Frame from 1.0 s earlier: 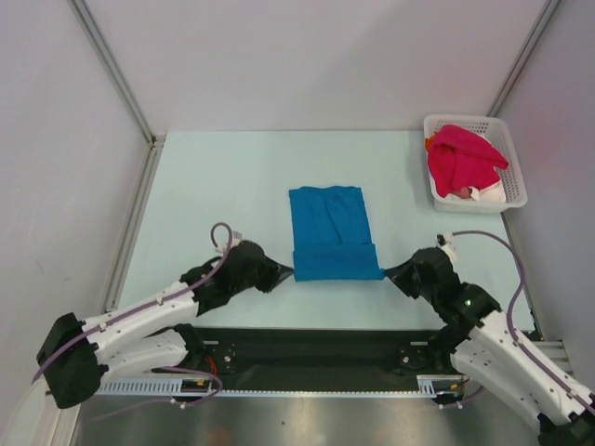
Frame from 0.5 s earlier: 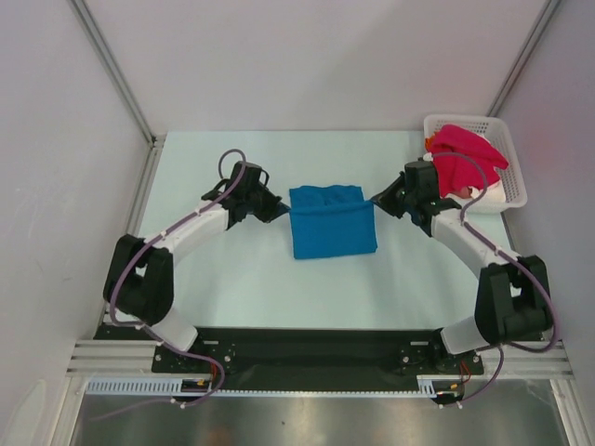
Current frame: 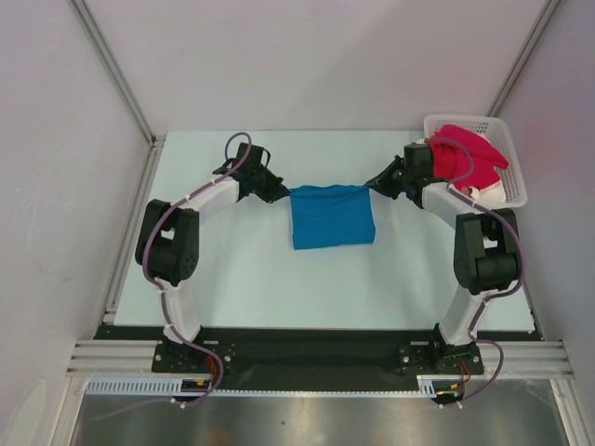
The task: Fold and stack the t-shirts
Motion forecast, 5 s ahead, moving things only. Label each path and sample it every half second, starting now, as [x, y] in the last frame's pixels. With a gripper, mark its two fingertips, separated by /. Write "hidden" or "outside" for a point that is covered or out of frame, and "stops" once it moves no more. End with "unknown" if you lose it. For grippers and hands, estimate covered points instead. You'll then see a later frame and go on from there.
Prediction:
robot's left gripper: [289, 192]/[289, 192] [286, 188]/[286, 188] [285, 183]/[287, 181] [288, 180]/[299, 173] [316, 195]/[326, 190] [341, 210]/[351, 207] [336, 221]/[345, 218] [327, 227]/[336, 223] [299, 218]/[312, 214] [278, 203]/[297, 197] [285, 186]/[303, 183]
robot's right gripper: [369, 184]/[369, 184] [363, 182]/[363, 182] [364, 172]/[368, 175] [357, 169]/[365, 174] [346, 182]/[347, 184] [360, 182]/[363, 185] [355, 217]/[357, 219] [369, 231]/[370, 232] [352, 202]/[354, 203] [364, 221]/[366, 223] [363, 226]/[366, 227]

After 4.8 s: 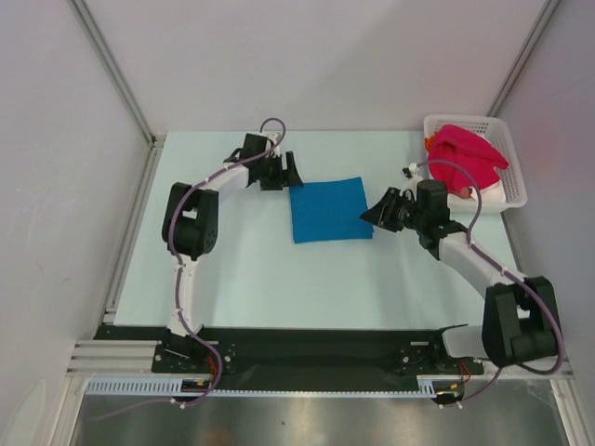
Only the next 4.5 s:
blue t-shirt: [330, 210] [330, 210] [329, 211] [293, 205] [236, 182] [198, 164] [188, 158] stops
robot's left gripper: [284, 188]/[303, 185] [289, 188]/[305, 187] [296, 194]/[296, 194] [258, 194]/[258, 194] [189, 168]/[189, 168] [163, 140]/[163, 140] [161, 131]/[163, 131] [144, 121]/[171, 117] [226, 181]/[257, 175] [274, 278]/[286, 276]
robot's right gripper: [362, 217]/[365, 218] [362, 234]/[365, 235] [363, 242]/[366, 243] [360, 250]/[363, 250] [353, 256]/[356, 256] [350, 248]/[353, 249] [350, 249]/[353, 250] [351, 251]/[353, 252] [364, 272]/[368, 273] [362, 280]/[372, 287]

